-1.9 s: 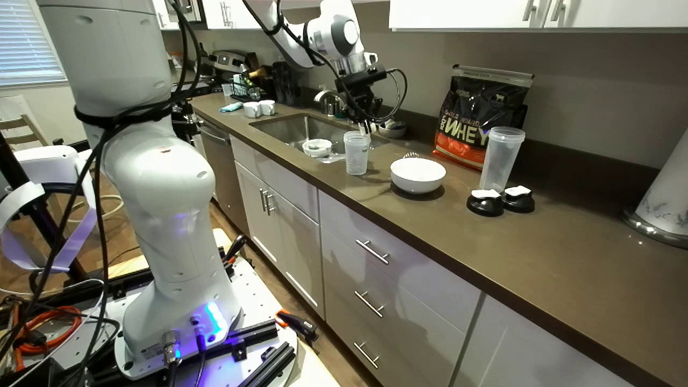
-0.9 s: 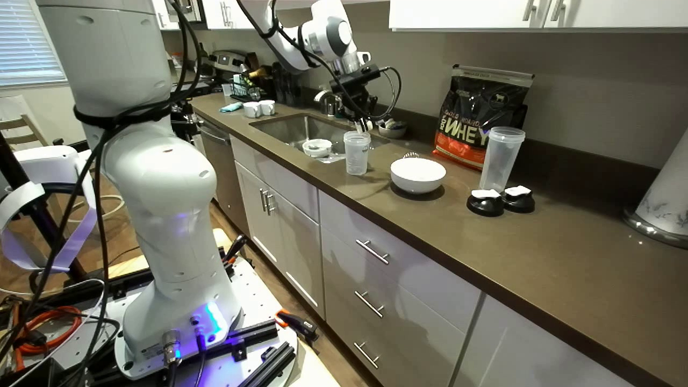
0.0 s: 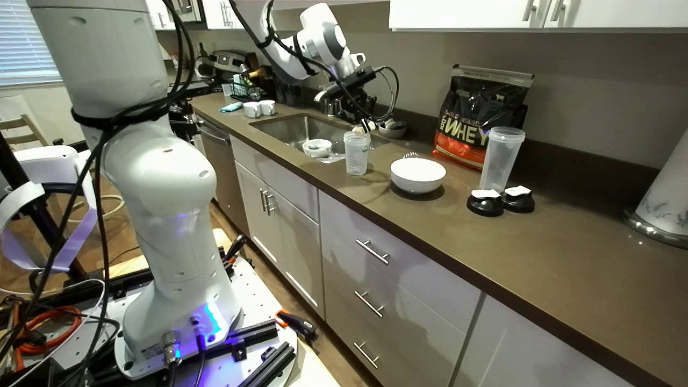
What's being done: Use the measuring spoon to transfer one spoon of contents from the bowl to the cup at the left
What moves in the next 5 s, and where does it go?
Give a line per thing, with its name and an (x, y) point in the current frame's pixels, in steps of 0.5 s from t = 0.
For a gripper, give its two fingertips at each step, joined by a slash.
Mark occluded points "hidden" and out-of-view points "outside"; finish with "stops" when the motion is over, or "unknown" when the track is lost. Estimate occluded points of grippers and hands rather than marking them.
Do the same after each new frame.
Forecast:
small measuring scoop: (367, 126) (370, 124) (372, 124) (372, 124) (373, 124) (379, 130) (392, 142) (404, 154) (413, 163) (416, 166) (419, 169)
gripper: (369, 130)/(368, 131) (372, 129)/(370, 130) (373, 128)/(372, 129) (372, 129)/(371, 130) (375, 128)/(373, 129) (382, 130)/(381, 131) (398, 140)/(397, 141) (407, 157)/(405, 157) (414, 172)/(413, 172) (423, 172)/(421, 172) (430, 166)/(414, 169)

